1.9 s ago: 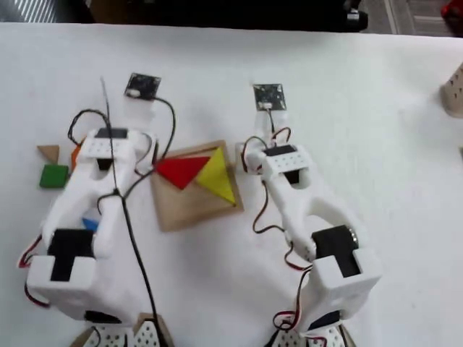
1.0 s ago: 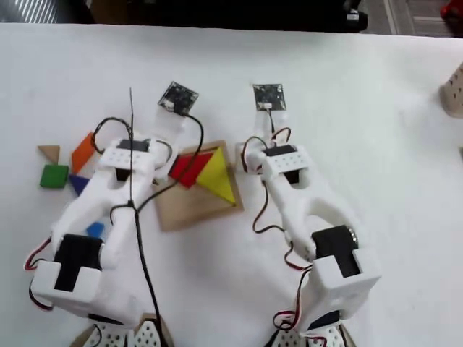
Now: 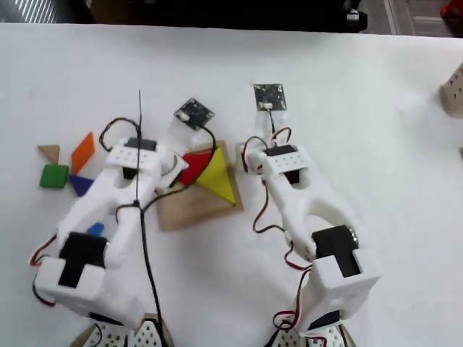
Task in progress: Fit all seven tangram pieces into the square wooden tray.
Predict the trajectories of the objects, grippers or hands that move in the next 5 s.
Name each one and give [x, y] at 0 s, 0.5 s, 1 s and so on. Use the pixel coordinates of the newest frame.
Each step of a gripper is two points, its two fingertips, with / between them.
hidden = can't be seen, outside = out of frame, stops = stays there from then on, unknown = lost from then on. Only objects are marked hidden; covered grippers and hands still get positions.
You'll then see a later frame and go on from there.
dark blue triangle: [84, 189] [84, 189] [84, 189] [84, 189] [84, 192] [84, 196] [84, 198] [83, 200] [84, 200] [87, 197] hidden
left gripper: [163, 176]/[169, 181] [128, 170]/[140, 170] [92, 164]/[111, 159] [63, 161]/[88, 152] [64, 174]/[91, 164] [64, 186]/[93, 176] [65, 197]/[95, 186] [68, 200]/[94, 190] [72, 199]/[95, 192] [78, 194]/[103, 188] [137, 194]/[161, 197]
right gripper: [271, 167]/[262, 168] [271, 167]/[262, 168] [271, 167]/[262, 168] [271, 167]/[262, 168] [270, 167]/[262, 168] [270, 167]/[261, 168] [270, 167]/[261, 168] [270, 167]/[261, 168] [270, 167]/[261, 168] [270, 167]/[261, 168] [293, 162]/[284, 162]

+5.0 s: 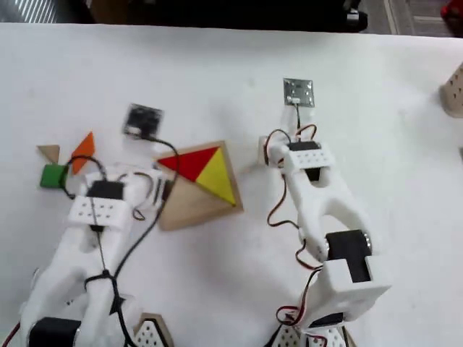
dark blue triangle: hidden [194, 197] [195, 195] [196, 193] hidden [207, 197] hidden hidden hidden hidden [203, 202]
left gripper: [137, 194]/[161, 197] [167, 191]/[187, 205] [176, 190]/[197, 203] [172, 189]/[194, 196] [184, 191]/[205, 199] [190, 193]/[211, 204] [192, 195]/[216, 208] [195, 197]/[222, 212] [195, 197]/[221, 213] [195, 196]/[221, 213] [187, 194]/[208, 202]

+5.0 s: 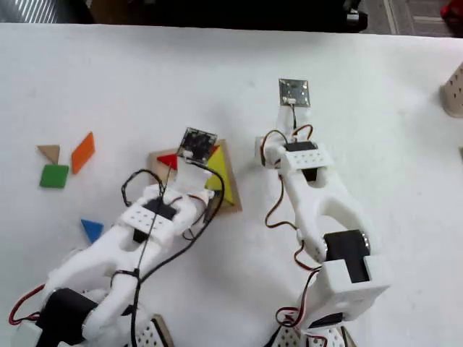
dark blue triangle: [203, 202] [202, 203] [198, 205] [184, 205] hidden hidden [177, 209] stops
left gripper: [187, 194]/[208, 202] [188, 195]/[210, 202] [194, 197]/[210, 204] [179, 192]/[187, 197] [180, 190]/[189, 194] [182, 187]/[190, 191] [175, 197]/[183, 202] [129, 182]/[142, 183] [91, 169]/[107, 168] [82, 164]/[98, 166] [64, 154]/[84, 158]
right gripper: [289, 163]/[281, 163] [289, 163]/[281, 163] [289, 163]/[281, 163] [289, 163]/[281, 163] [289, 163]/[281, 163] [289, 163]/[281, 163] [289, 163]/[281, 163] [289, 163]/[281, 163] [289, 163]/[280, 163] [286, 163]/[277, 164] [279, 165]/[270, 166]

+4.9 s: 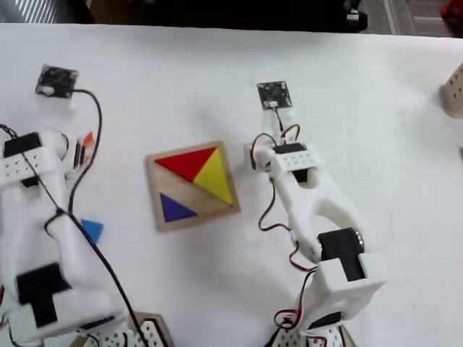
orange parallelogram: [82, 153] [82, 153] [82, 154] [81, 157] [80, 156] [108, 160] [179, 180] [187, 185] [146, 204] hidden [101, 224]
left gripper: [64, 155]/[84, 158] [65, 149]/[85, 158] [67, 148]/[86, 160] [70, 152]/[86, 164] [71, 150]/[87, 162] [99, 152]/[116, 163] [171, 171]/[188, 182] [178, 177]/[196, 179] [172, 181]/[181, 187] [128, 168]/[137, 171] [79, 194]/[90, 192]

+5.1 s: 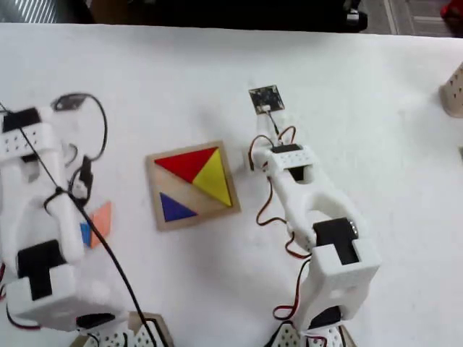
orange parallelogram: [101, 224] [101, 224] [101, 223] [102, 222] [102, 221] [98, 216] [102, 206] [140, 178] [184, 165] [171, 172] [170, 187]
left gripper: [69, 201]/[81, 198] [78, 231]/[94, 231] [82, 227]/[99, 228] [85, 223]/[105, 225] [89, 220]/[110, 222] [87, 212]/[107, 212] [92, 201]/[111, 199] [130, 178]/[149, 178] [170, 173]/[190, 173] [160, 181]/[188, 176] [150, 187]/[192, 178]

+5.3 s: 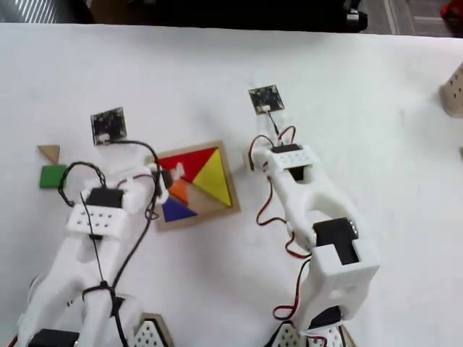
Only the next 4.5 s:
dark blue triangle: [175, 209] [175, 209] [175, 209] [175, 209] [176, 209] [176, 209] [176, 209] [176, 209] [178, 209] [184, 207]
orange parallelogram: [171, 188] [171, 188] [172, 188] [174, 188] hidden [184, 189] [179, 190] [181, 191] [196, 194] [201, 194]
yellow triangle: [213, 178] [213, 178] [213, 178] [213, 178] [215, 178] [216, 178] [216, 178] [216, 178] [217, 178] [223, 176]
left gripper: [137, 183]/[180, 170] [149, 195]/[174, 192] [159, 198]/[172, 200] [167, 197]/[178, 198] [179, 200]/[188, 202] [164, 189]/[173, 191] [159, 183]/[169, 184] [163, 183]/[172, 185] [177, 186]/[186, 189] [183, 186]/[192, 189]

